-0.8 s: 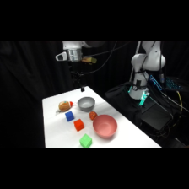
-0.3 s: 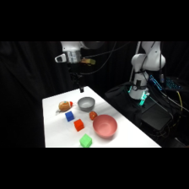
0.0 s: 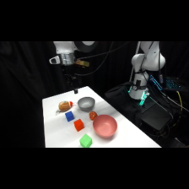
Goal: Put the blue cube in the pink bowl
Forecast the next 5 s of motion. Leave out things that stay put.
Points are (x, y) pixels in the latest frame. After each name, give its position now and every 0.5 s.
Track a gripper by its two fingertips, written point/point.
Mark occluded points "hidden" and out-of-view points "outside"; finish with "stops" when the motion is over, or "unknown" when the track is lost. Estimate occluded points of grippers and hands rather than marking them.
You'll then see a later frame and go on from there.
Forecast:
blue cube: (70, 116) (70, 116) (70, 116) (70, 116) (70, 116) (70, 116) (69, 114) (67, 111) (66, 103) (66, 95) (74, 97)
gripper: (72, 89)/(77, 93) (64, 92)/(68, 97) (63, 99)/(67, 104) (63, 105)/(66, 110) (65, 109)/(68, 115) (67, 112)/(70, 119) (68, 116)/(70, 119) (67, 113)/(68, 116) (65, 103)/(67, 106) (65, 95)/(67, 98) (71, 97)/(74, 100)

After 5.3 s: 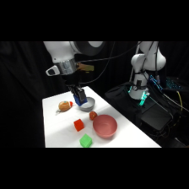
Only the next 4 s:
blue cube: (80, 99) (93, 105) (102, 111) (104, 115) (105, 119) (103, 123) (101, 127) stops
gripper: (79, 100)/(83, 103) (90, 105)/(95, 108) (100, 110)/(105, 114) (102, 115)/(107, 119) (102, 119)/(107, 122) (102, 120)/(107, 123) (98, 118)/(108, 124) (97, 116)/(107, 122) (95, 106)/(105, 112)

